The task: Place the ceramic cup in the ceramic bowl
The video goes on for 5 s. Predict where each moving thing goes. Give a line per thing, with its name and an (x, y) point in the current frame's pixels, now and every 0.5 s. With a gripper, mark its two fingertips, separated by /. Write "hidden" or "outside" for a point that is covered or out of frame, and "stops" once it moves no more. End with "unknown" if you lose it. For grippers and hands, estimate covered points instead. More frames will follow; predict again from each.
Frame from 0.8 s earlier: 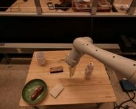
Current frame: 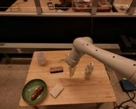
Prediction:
robot's right gripper: (69, 76)/(59, 63) (69, 76)/(59, 63) (69, 76)/(59, 63) (69, 76)/(59, 63) (69, 76)/(59, 63) (69, 72)/(58, 60) (65, 54)/(51, 46) (63, 55)/(50, 47) (58, 60)/(46, 51) (56, 56)/(45, 49) (55, 57)/(43, 50)

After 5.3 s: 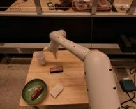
white cup: (41, 58) (41, 58) (40, 59) (39, 59) (38, 63) (38, 73) (37, 85) (33, 85) (31, 84) (29, 85) (30, 86)
robot's right gripper: (54, 59)/(43, 53) (53, 60)/(40, 56) (49, 60)/(38, 58) (46, 62)/(42, 61) (40, 59)/(39, 59) (43, 74)/(42, 74) (45, 88)/(44, 88) (39, 86)/(38, 86) (36, 85)/(35, 85) (35, 85)/(33, 85) (40, 85)/(29, 88)

